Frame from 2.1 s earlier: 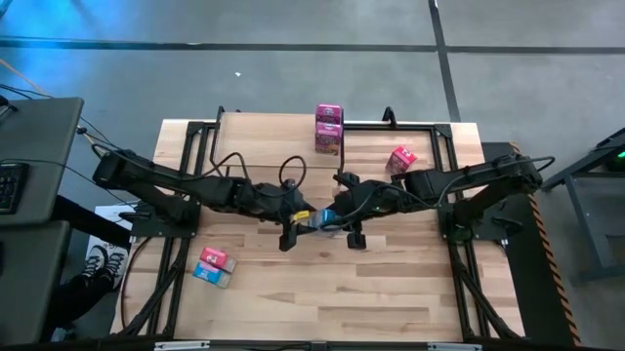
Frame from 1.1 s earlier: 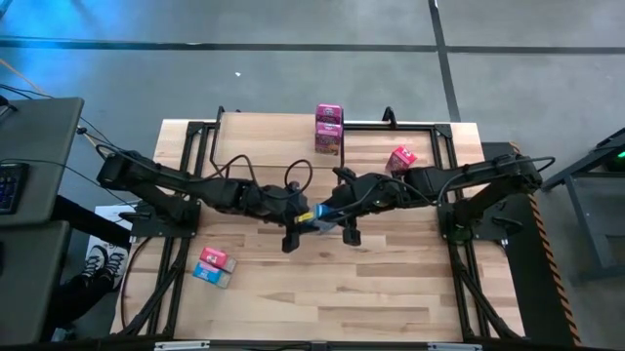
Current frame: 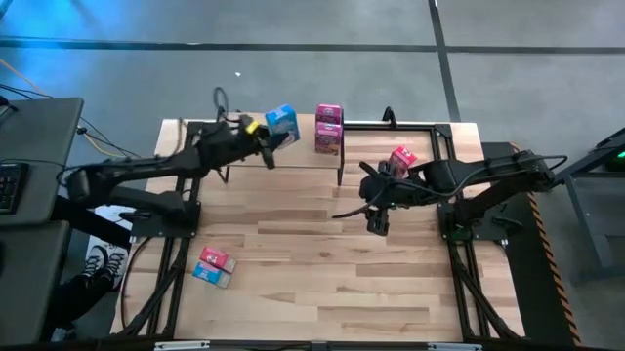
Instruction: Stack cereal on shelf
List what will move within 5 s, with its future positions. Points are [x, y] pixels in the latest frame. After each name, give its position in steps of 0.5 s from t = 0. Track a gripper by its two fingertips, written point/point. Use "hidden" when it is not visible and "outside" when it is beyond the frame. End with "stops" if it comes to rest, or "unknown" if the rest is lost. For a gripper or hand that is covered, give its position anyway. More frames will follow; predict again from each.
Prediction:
robot's left gripper: [285, 127]/[288, 133] [293, 125]/[298, 130] [294, 126]/[300, 131] [292, 125]/[301, 133] [282, 122]/[292, 130] [282, 124]/[293, 133] [278, 123]/[289, 132] [276, 137]/[286, 145] [289, 139]/[290, 139] [294, 138]/[294, 138] [289, 135]/[289, 135]
robot's right gripper: [359, 209]/[363, 191] [354, 205]/[360, 187] [352, 203]/[359, 186] [352, 203]/[359, 186] [351, 201]/[358, 184] [350, 200]/[357, 183] [350, 200]/[357, 183] [350, 199]/[357, 182] [350, 194]/[358, 177] stops

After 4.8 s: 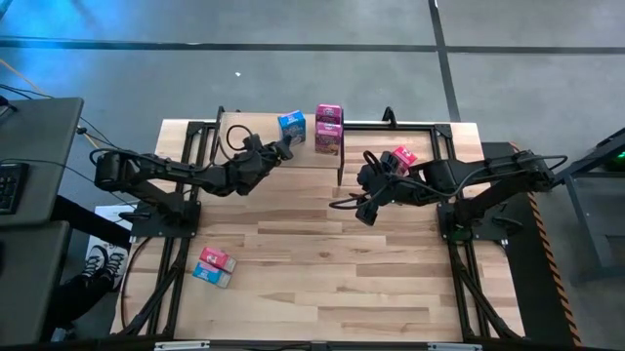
robot's left gripper: [291, 136]/[291, 136] [286, 131]/[286, 131] [290, 138]/[290, 138] [288, 139]/[288, 139] [285, 140]/[285, 140] [282, 136]/[282, 136] [283, 163]/[283, 163] [257, 226]/[256, 231] [253, 237]/[246, 251] [255, 232]/[250, 245] [257, 227]/[253, 240]
robot's right gripper: [350, 193]/[358, 176] [349, 193]/[357, 176] [349, 193]/[357, 176] [348, 191]/[356, 174] [347, 191]/[356, 174] [347, 190]/[355, 174] [347, 191]/[355, 174] [347, 191]/[355, 175] [363, 176]/[377, 166] [394, 160]/[407, 151] [394, 161]/[405, 151]

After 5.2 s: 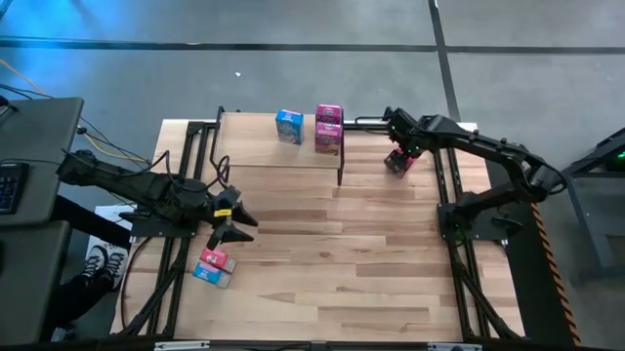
red cereal box: [400, 162] [399, 160] [398, 160] [398, 160] [397, 160] [396, 160] [396, 160] [396, 163] [389, 180] [363, 211] [335, 228]
robot's left gripper: [257, 226]/[253, 239] [258, 225]/[254, 238] [258, 224]/[255, 237] [258, 224]/[255, 237] [258, 224]/[255, 237] [258, 223]/[255, 236] [258, 223]/[255, 235] [258, 223]/[255, 236] [264, 216]/[260, 229] [288, 216]/[287, 231] [309, 214]/[310, 229]
robot's right gripper: [397, 160]/[408, 150] [392, 161]/[403, 151] [389, 154]/[401, 144] [392, 157]/[404, 145] [393, 161]/[406, 147] [392, 161]/[405, 148] [391, 166]/[403, 153] [395, 167]/[401, 159] [396, 179]/[401, 174] [365, 213]/[367, 207] [337, 234]/[338, 226]

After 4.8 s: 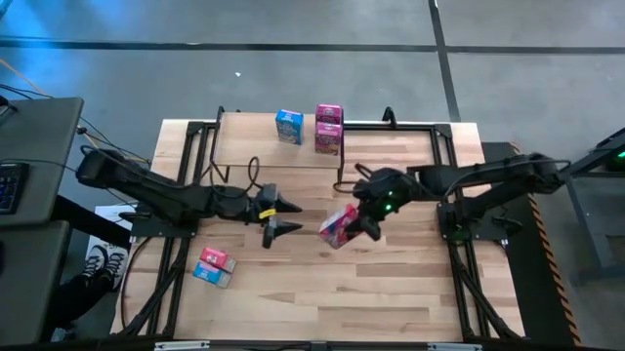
red cereal box: [339, 226] [329, 232] [325, 234] [322, 234] [320, 235] [288, 182] [250, 125] stops
robot's left gripper: [302, 212]/[302, 226] [318, 222]/[318, 239] [319, 221]/[320, 238] [318, 228]/[319, 241] [316, 233]/[316, 241] [276, 183]/[278, 192] [244, 126]/[249, 134] stops
robot's right gripper: [347, 228]/[348, 221] [330, 235]/[331, 228] [329, 239]/[329, 232] [327, 238]/[327, 231] [333, 241]/[331, 231] [355, 235]/[354, 224] [359, 200]/[362, 188] [355, 195]/[360, 183] stops

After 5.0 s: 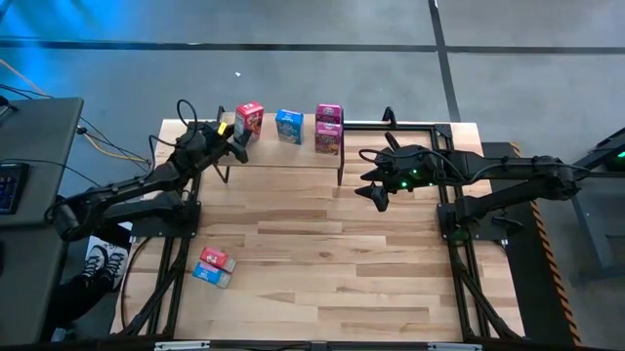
red cereal box: [248, 122] [238, 132] stops
robot's left gripper: [242, 124]/[252, 131] [237, 128]/[248, 136] [230, 128]/[242, 135] [227, 128]/[239, 137] [224, 143]/[233, 149] [233, 145]/[234, 145] [236, 142]/[236, 142] [241, 141]/[241, 141] [236, 137]/[236, 137] [230, 134]/[230, 134] [236, 139]/[236, 139]

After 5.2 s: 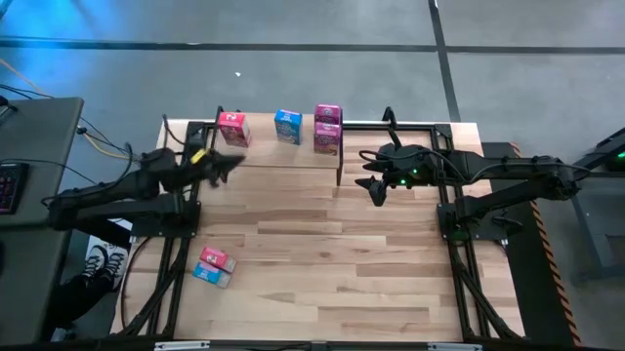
robot's left gripper: [246, 156]/[246, 156] [245, 174]/[241, 181] [247, 173]/[237, 191] [229, 221]/[221, 241] [227, 237]/[222, 257] [221, 247]/[213, 267] [223, 248]/[216, 268] [217, 254]/[210, 274] [218, 253]/[211, 273] [219, 249]/[212, 269] [220, 246]/[213, 266]

